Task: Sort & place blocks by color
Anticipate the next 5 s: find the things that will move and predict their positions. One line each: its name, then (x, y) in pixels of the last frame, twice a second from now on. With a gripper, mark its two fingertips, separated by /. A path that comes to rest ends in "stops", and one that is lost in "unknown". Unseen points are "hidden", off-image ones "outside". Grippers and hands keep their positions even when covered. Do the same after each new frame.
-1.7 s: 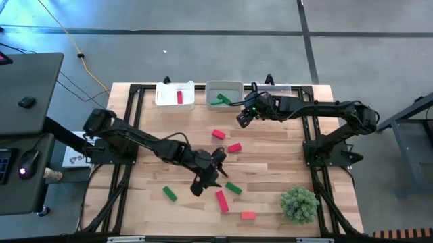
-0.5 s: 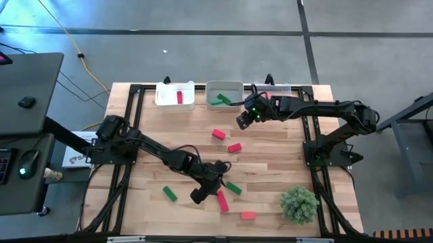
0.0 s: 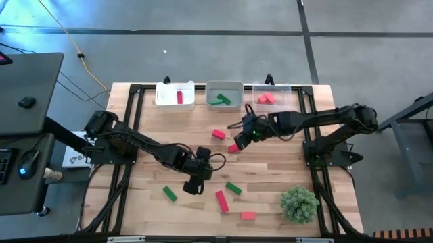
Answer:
robot's left gripper: (209, 170)/(206, 178) (196, 168)/(194, 177) (189, 169)/(187, 178) (185, 163)/(182, 173) (182, 159)/(180, 168) stops
robot's right gripper: (237, 139)/(243, 135) (236, 159)/(242, 156) (219, 174)/(224, 171) (208, 184)/(212, 181) (208, 190)/(214, 186) (214, 201)/(222, 197) (218, 200)/(226, 196) (218, 203)/(226, 200) (219, 206)/(227, 203) (221, 206)/(228, 202) (224, 205)/(231, 202)

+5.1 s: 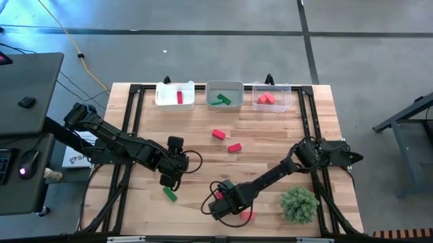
long red block: (221, 201) (224, 200) hidden hidden hidden hidden (209, 161) hidden hidden hidden hidden
robot's left gripper: (184, 157)/(182, 166) (184, 157)/(182, 166) (184, 157)/(182, 166) (184, 157)/(182, 167) (187, 155)/(187, 164) (191, 155)/(191, 163) (196, 156)/(197, 161) (196, 156)/(198, 161) (196, 156)/(198, 160) (197, 157)/(198, 158) (200, 155)/(200, 156)
robot's right gripper: (225, 205)/(232, 201) (230, 201)/(237, 197) (230, 201)/(234, 199) (224, 190)/(227, 187) (225, 173)/(227, 169) (223, 160)/(224, 155) (217, 158)/(217, 153) (214, 160)/(213, 155) (209, 157)/(208, 152) (209, 155)/(208, 150) (211, 155)/(211, 147)

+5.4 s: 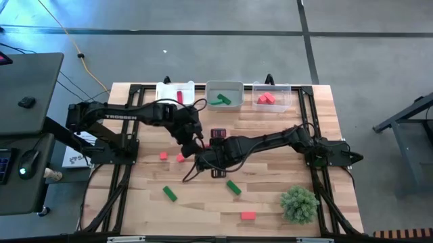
long red block: (204, 151) (196, 127) (187, 103) (182, 90) (181, 93) (182, 95) stops
robot's left gripper: (196, 151)/(197, 152) (193, 129)/(193, 131) (185, 102)/(185, 103) (175, 92)/(176, 93) (176, 96)/(176, 96) (176, 99)/(177, 100) (175, 98)/(177, 101) (174, 98)/(178, 102) (173, 91)/(178, 96) (180, 92)/(185, 97) (178, 97)/(182, 104)
robot's right gripper: (212, 154)/(212, 144) (213, 139)/(215, 130) (212, 130)/(216, 122) (208, 126)/(213, 119) (207, 126)/(213, 119) (208, 136)/(214, 131) (209, 143)/(216, 137) (210, 149)/(217, 143) (214, 155)/(221, 149) (222, 158)/(227, 150) (232, 169)/(236, 161)

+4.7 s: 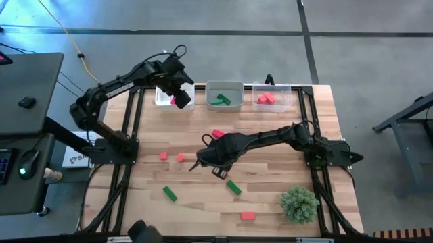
green block: (233, 188) (233, 188) hidden hidden hidden hidden hidden hidden hidden hidden (218, 98)
robot's left gripper: (181, 93)/(186, 99) (176, 99)/(180, 105) (172, 103)/(176, 110) (170, 110)/(174, 116) (169, 111)/(173, 117) (169, 111)/(173, 117) (169, 111)/(173, 117) (169, 111)/(173, 117) (171, 110)/(175, 116) (175, 106)/(179, 113) (176, 105)/(180, 112)
robot's right gripper: (226, 162)/(231, 154) (234, 176)/(238, 168) (240, 191)/(243, 182) (232, 195)/(236, 187) (232, 192)/(237, 185) (235, 194)/(240, 187) (236, 194)/(238, 191) (231, 180)/(233, 177) (225, 156)/(227, 153) (221, 127)/(223, 125) (219, 107)/(221, 105)

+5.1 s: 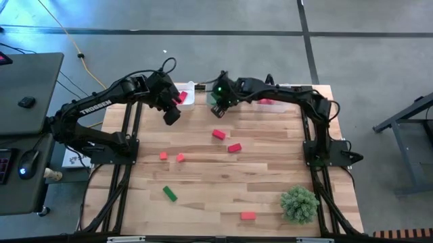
green block: (218, 98) (220, 80) (221, 87) (223, 93) (225, 99) stops
robot's left gripper: (176, 105)/(180, 112) (176, 106)/(180, 111) (176, 106)/(180, 111) (176, 106)/(181, 111) (176, 106)/(181, 111) (176, 106)/(181, 111) (174, 106)/(180, 111) (169, 118)/(174, 124) (168, 131)/(171, 139) (162, 143)/(164, 153) (158, 150)/(161, 159)
robot's right gripper: (219, 103)/(221, 101) (219, 85)/(221, 82) (221, 91)/(223, 89) (224, 99)/(226, 97) (227, 104)/(228, 102) (227, 104)/(229, 100) (225, 100)/(228, 95) (219, 88)/(222, 83) (220, 83)/(224, 78) (216, 95)/(220, 90) (212, 105)/(215, 99)

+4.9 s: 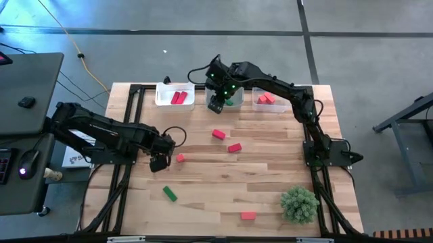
small coral cube: hidden hidden hidden hidden hidden hidden hidden hidden (190, 139) (196, 119) (198, 107)
robot's left gripper: (158, 149)/(161, 158) (157, 153)/(158, 162) (156, 152)/(158, 161) (160, 151)/(162, 160) (162, 150)/(164, 159) (162, 151)/(163, 159) (163, 154)/(164, 159) (175, 154)/(176, 159) (189, 137)/(190, 142) (195, 116)/(197, 121) (196, 105)/(198, 109)

